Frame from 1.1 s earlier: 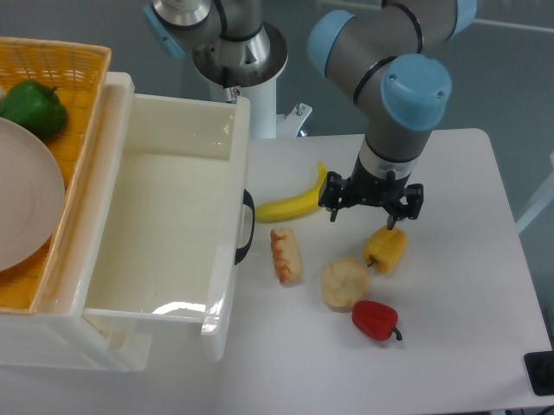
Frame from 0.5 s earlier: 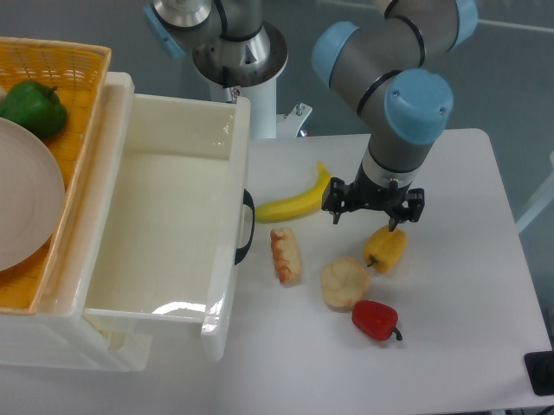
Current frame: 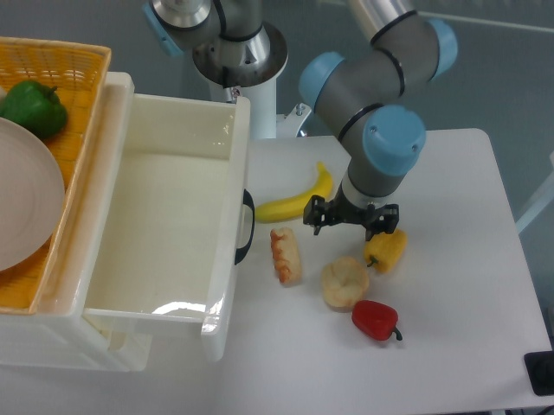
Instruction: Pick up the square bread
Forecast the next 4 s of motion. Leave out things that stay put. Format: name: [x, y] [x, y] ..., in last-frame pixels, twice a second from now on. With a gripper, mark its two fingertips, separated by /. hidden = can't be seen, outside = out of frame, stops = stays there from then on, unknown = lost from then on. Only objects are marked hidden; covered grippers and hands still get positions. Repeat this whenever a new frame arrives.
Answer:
rectangular toasted bread: [286, 256] [286, 256] [286, 256] [286, 256] [287, 256] [289, 256] [292, 257] [309, 259] [338, 247]
gripper: [368, 235]/[320, 229] [351, 244]/[305, 239] [335, 251]/[291, 249] [322, 255]/[278, 253] [314, 259]/[278, 257] [306, 259]/[285, 258] [304, 260]/[290, 259] [321, 262]/[306, 262] [348, 251]/[332, 247]

